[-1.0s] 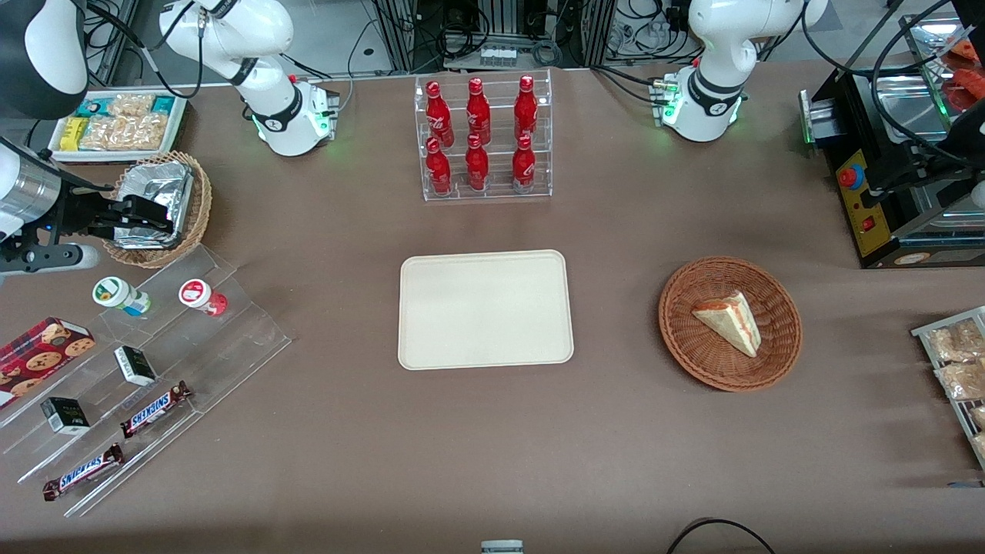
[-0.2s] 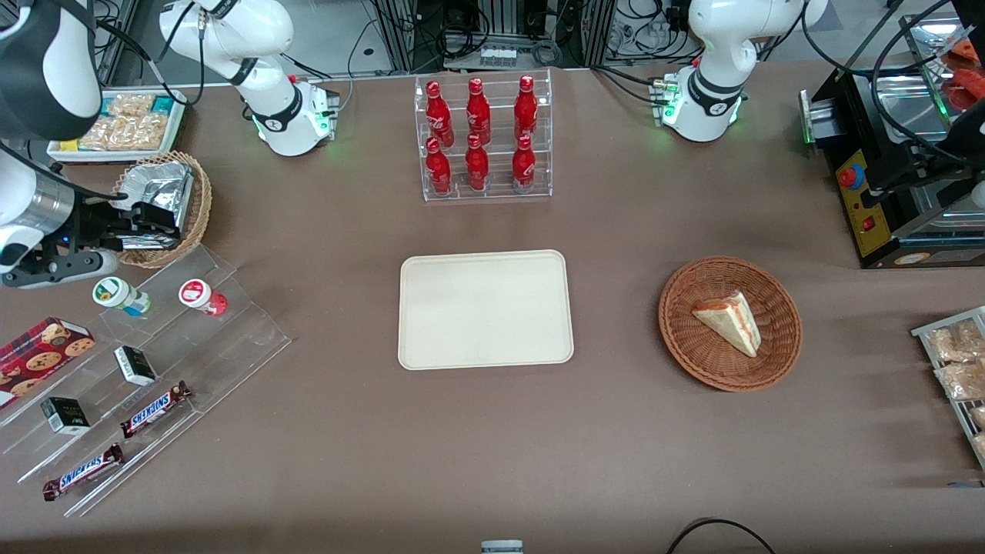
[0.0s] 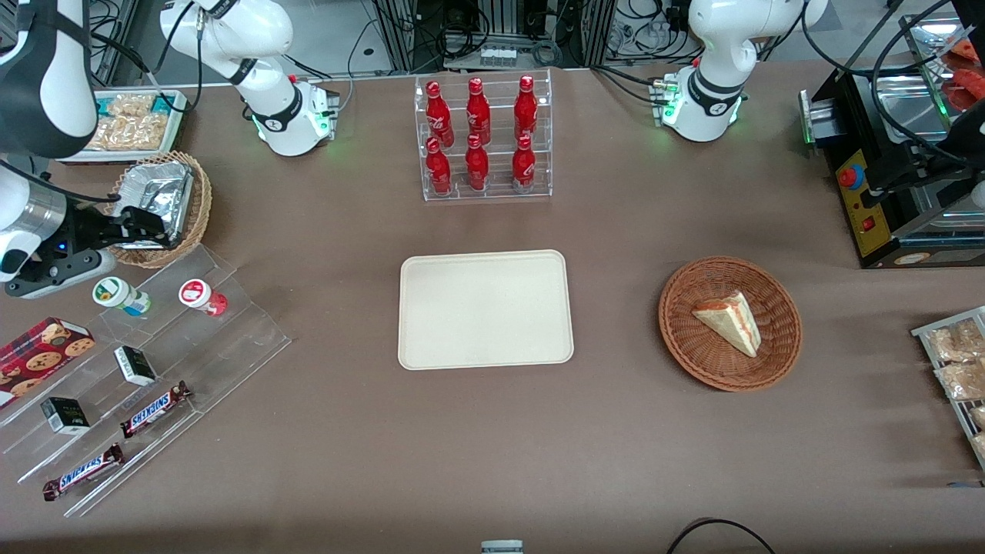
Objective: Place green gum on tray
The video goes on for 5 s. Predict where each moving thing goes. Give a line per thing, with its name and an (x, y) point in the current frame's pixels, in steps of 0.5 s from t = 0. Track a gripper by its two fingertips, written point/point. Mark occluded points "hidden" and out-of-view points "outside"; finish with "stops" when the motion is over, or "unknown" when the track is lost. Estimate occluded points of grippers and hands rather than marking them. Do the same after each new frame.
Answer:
green gum container: (120, 295) (120, 295) (120, 295) (120, 295) (120, 295) (120, 295) (122, 294) (181, 288) hidden hidden hidden
gripper: (117, 261)/(167, 242) (90, 282)/(133, 248) (82, 295)/(123, 259) (80, 304)/(120, 269) (91, 311)/(129, 276) (107, 308)/(130, 287) (107, 305)/(129, 284) (157, 296)/(182, 276) (285, 282)/(313, 268) (374, 288)/(402, 280) (439, 295)/(465, 291)

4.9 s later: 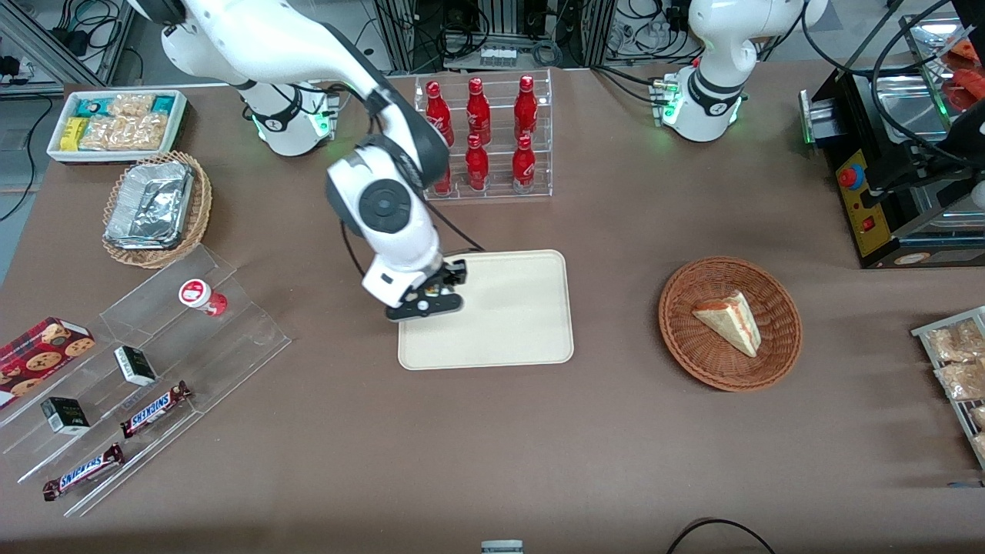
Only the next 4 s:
gripper: (424, 293)/(451, 288) (464, 298)/(489, 296) (472, 306)/(497, 303) (466, 307)/(503, 304) (466, 309)/(506, 305) (456, 299)/(498, 293) (373, 299)/(420, 286) (286, 315)/(334, 295) (205, 305)/(257, 287)

